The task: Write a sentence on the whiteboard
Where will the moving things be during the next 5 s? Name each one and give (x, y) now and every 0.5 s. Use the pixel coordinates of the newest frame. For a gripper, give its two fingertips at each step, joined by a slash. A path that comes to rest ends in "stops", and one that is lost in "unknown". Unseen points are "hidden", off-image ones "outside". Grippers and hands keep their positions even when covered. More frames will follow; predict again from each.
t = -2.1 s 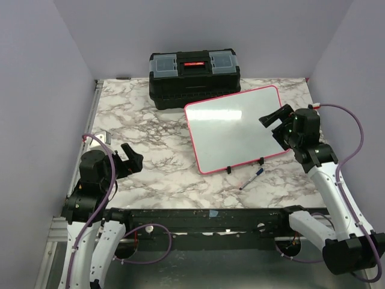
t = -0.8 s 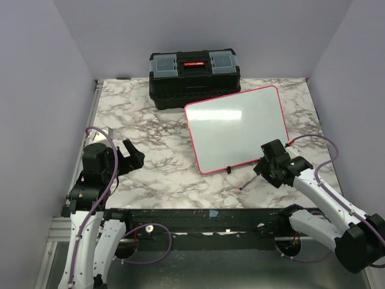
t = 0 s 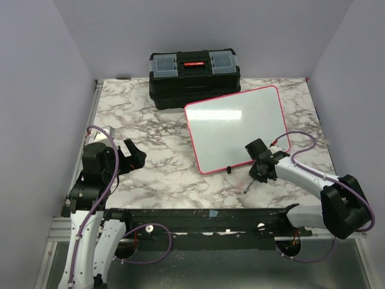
white marker pen: (251, 182) (253, 179) (244, 159) (228, 150) (204, 164) (194, 169) (190, 169) (187, 169) (190, 166) (196, 159) (198, 144)
blue marker cap: hidden hidden (246, 144) (225, 132) (195, 149) (185, 158) hidden hidden hidden hidden hidden
robot's left gripper: (126, 159)/(145, 153) (129, 158)/(148, 154) (143, 159)/(159, 159) (157, 155)/(169, 157) (174, 153)/(180, 155) (175, 154)/(182, 155) (179, 159)/(184, 159) (182, 165)/(182, 165) (181, 161)/(181, 161) (179, 149)/(180, 149) (182, 136)/(182, 136)
robot's right gripper: (254, 177)/(255, 178) (256, 174)/(256, 174) (245, 153)/(245, 154) (228, 141)/(228, 141) (198, 159)/(198, 159) (188, 164)/(188, 164) (183, 168)/(183, 168) (181, 170)/(181, 170) (174, 173)/(190, 158) (185, 155)/(202, 147) (193, 144)/(200, 141)

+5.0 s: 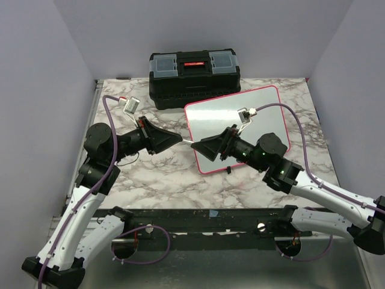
white marker pen: (199, 144) (198, 140) stops
robot's left gripper: (181, 137)/(182, 137) (183, 133)/(183, 133) (183, 131)/(183, 132) (182, 132)/(183, 132) (183, 131)/(183, 131) (183, 129)/(183, 129) (182, 129)/(185, 131) (179, 130)/(181, 131) (180, 129)/(181, 129) (180, 128)/(180, 129) (160, 122)/(161, 122)
robot's right gripper: (192, 144)/(200, 141) (191, 142)/(192, 139) (190, 139)/(190, 137) (188, 137)/(188, 135) (187, 136)/(187, 135) (188, 135)/(187, 135) (188, 136)/(188, 136) (190, 135)/(189, 135) (189, 135)/(189, 135) (190, 136)/(190, 136) (194, 140)/(194, 139)

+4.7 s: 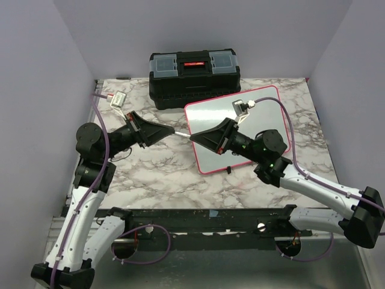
white marker pen: (194, 137) (199, 140) (206, 141) (218, 141) (230, 145) (234, 148) (240, 150) (246, 153) (251, 155) stops
robot's left gripper: (173, 128)/(173, 128) (156, 123)/(157, 123) (156, 146)/(157, 145) (168, 169)/(168, 169) (170, 177)/(172, 176) (167, 181)/(175, 175) (160, 164)/(174, 158) (172, 132)/(186, 135) (183, 117)/(197, 121) (191, 109)/(204, 112) (191, 97)/(205, 100)
robot's right gripper: (190, 138)/(190, 138) (196, 140)/(196, 140) (199, 138)/(200, 138) (215, 137)/(215, 137) (224, 143)/(225, 143) (228, 145)/(229, 146) (235, 146)/(236, 146) (239, 149)/(240, 149) (245, 152)/(246, 152) stops

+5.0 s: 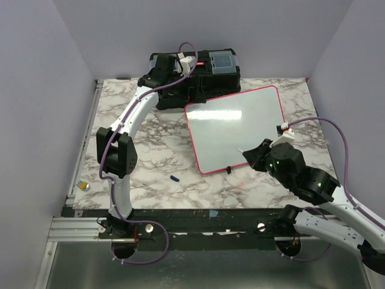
red-framed whiteboard: (238, 129) (238, 129) (238, 129) (238, 129) (238, 129) (238, 129) (239, 129) (239, 130) (234, 132) (231, 135) (231, 135)
robot's left gripper: (191, 97)/(205, 100) (193, 108)/(203, 110) (191, 125)/(197, 126) (192, 131)/(195, 131) (193, 138)/(194, 139) (191, 138)/(197, 139) (196, 136)/(199, 136) (200, 140)/(200, 140) (196, 147)/(196, 147) (194, 152)/(196, 153) (189, 153)/(197, 155)

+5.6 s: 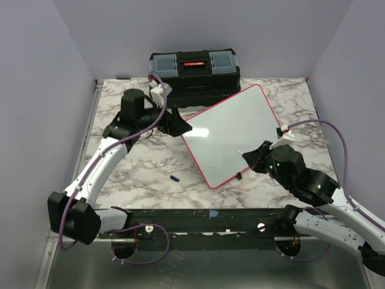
white marker pen: (250, 158) (250, 158) (251, 158) (252, 158) (255, 158) (255, 159) (253, 159) (249, 156) (240, 150) (229, 144) (218, 141)
robot's left gripper: (180, 121)/(191, 127) (180, 107)/(190, 108) (189, 109)/(195, 109) (201, 117)/(206, 117) (206, 117)/(206, 117) (208, 116)/(209, 116) (208, 118)/(208, 118) (208, 119)/(209, 119) (213, 118)/(213, 118) stops
robot's right gripper: (245, 154)/(246, 155) (246, 155)/(246, 155) (245, 155)/(246, 155) (247, 154)/(248, 154) (249, 156)/(250, 156) (250, 156)/(250, 156) (248, 157)/(248, 157) (243, 153)/(244, 153) (235, 146)/(236, 146) (223, 139)/(224, 139) (212, 138)/(213, 138)

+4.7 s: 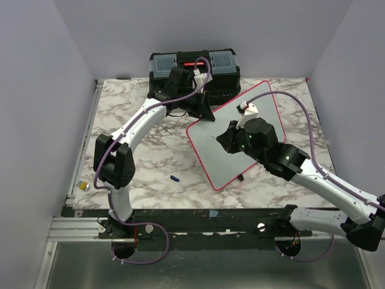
white marker pen: (224, 141) (217, 141) (216, 140) (220, 138) (223, 137) (222, 138) (221, 139) (220, 139) (221, 140) (223, 144) (224, 148)
robot's right gripper: (219, 138)/(220, 137) (210, 138)/(211, 138) (209, 137)/(210, 137) (216, 134)/(216, 134) (219, 134)/(220, 134) (216, 136)/(217, 135) (215, 136)/(216, 136) (215, 136)/(216, 136) (215, 135)/(216, 135) (218, 141)/(219, 141) (219, 144)/(220, 144)

